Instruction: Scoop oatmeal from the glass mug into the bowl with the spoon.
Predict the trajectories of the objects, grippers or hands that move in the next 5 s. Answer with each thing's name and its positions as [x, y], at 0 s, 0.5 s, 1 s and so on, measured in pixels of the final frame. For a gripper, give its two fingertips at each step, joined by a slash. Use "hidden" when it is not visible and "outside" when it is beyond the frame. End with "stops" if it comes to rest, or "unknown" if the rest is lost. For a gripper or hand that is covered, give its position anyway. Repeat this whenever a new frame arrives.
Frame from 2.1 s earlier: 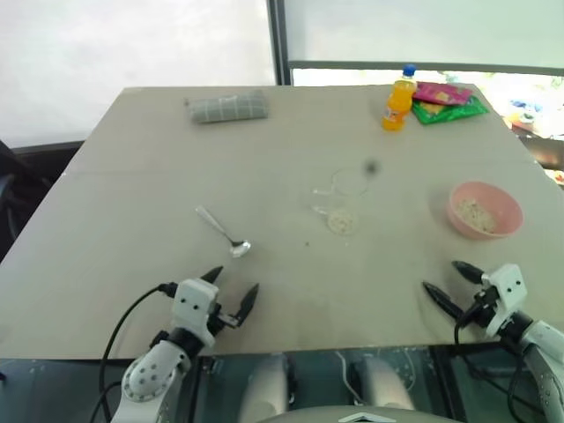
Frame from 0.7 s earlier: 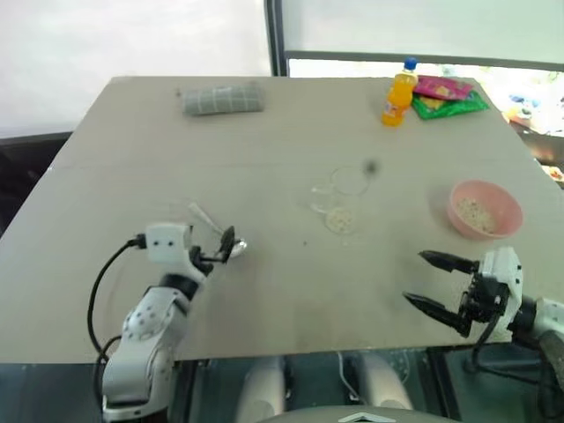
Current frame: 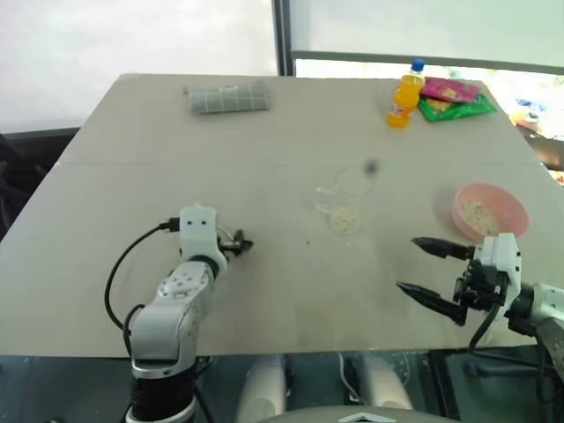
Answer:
metal spoon: [224, 233] [216, 234] [245, 255] [282, 273] [296, 270] [310, 268] [348, 263] [386, 252] [414, 213] [424, 138] [377, 178]
left gripper: [201, 232]/[240, 231] [211, 240]/[218, 240] [240, 260]/[245, 262] [277, 275]/[281, 278] [274, 265]/[283, 275] [271, 256]/[284, 271] [267, 229]/[285, 244] [299, 192]/[315, 204] [319, 182]/[323, 193] [319, 186]/[321, 191] [327, 176]/[329, 181]
right gripper: [396, 282]/[411, 240] [393, 276]/[410, 234] [363, 275]/[380, 242] [323, 268]/[338, 250] [327, 256]/[335, 244] [331, 245]/[332, 237] [365, 237]/[363, 233] [409, 229]/[406, 224] [439, 192]/[437, 186] [452, 111]/[451, 102] [384, 152]/[382, 147]

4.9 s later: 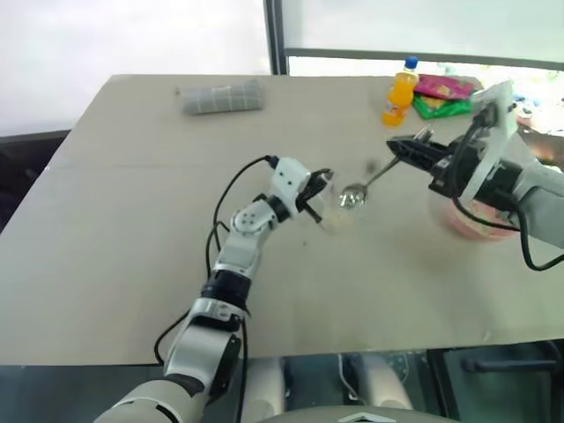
metal spoon: [381, 174] [364, 195] [358, 192] [393, 185] [426, 177] [459, 167] [470, 163] [464, 167] [462, 176] [458, 179] [467, 172]
clear glass mug: [341, 204] [351, 198] [347, 197] [360, 202] [368, 204] [382, 202] [384, 199] [389, 194] stops
left gripper: [324, 177]/[327, 182] [336, 173]/[338, 177] [335, 171]/[337, 175] [351, 170]/[353, 174] [358, 175]/[360, 180] [370, 171]/[373, 175] [370, 168]/[373, 173] [374, 164]/[376, 168] stops
right gripper: [389, 146]/[387, 141] [364, 174]/[363, 170] [359, 174]/[357, 170] [410, 164]/[407, 159] [450, 157]/[448, 151] [487, 149]/[485, 142] [501, 146]/[499, 139] [494, 155]/[495, 148] [492, 172]/[495, 164] [483, 178]/[487, 170] [496, 168]/[501, 161]

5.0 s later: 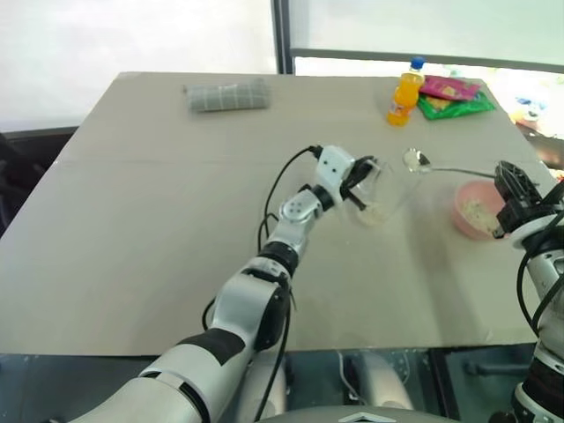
metal spoon: [467, 172] [500, 160] [539, 191] [534, 192] [534, 180] [513, 156] [412, 130] [385, 167] [372, 185] [371, 187] [365, 189]
clear glass mug: [387, 194] [374, 194] [355, 181] [353, 180] [355, 179] [354, 184] [353, 184] [358, 188] [357, 192] stops
left gripper: [370, 163]/[373, 167] [362, 164]/[365, 168] [340, 153]/[344, 157] [338, 152]/[342, 156] [339, 151]/[343, 154] [337, 156]/[341, 160] [336, 157]/[339, 160] [340, 161]/[344, 165] [339, 167]/[343, 170] [336, 164]/[341, 171] [327, 153]/[342, 177]
right gripper: [496, 168]/[501, 161] [538, 162]/[544, 154] outside outside [549, 160]/[547, 151] [530, 131]/[528, 123] [434, 107]/[431, 98] [399, 134]/[397, 127] [408, 129]/[405, 116] [409, 130]/[406, 118] [406, 131]/[404, 121]

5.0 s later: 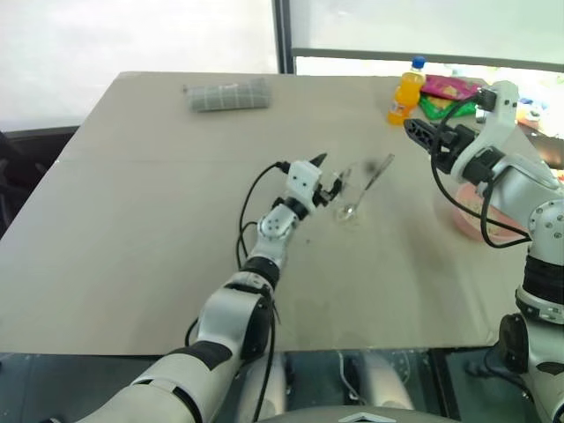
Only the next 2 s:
left gripper: [327, 153]/[342, 177] [327, 161]/[341, 181] [325, 162]/[341, 182] [296, 173]/[316, 191] [199, 207]/[233, 219]
right gripper: [406, 131]/[404, 121] [408, 133]/[406, 121] [406, 135]/[404, 124] [459, 144]/[458, 132] [418, 241]/[447, 224]

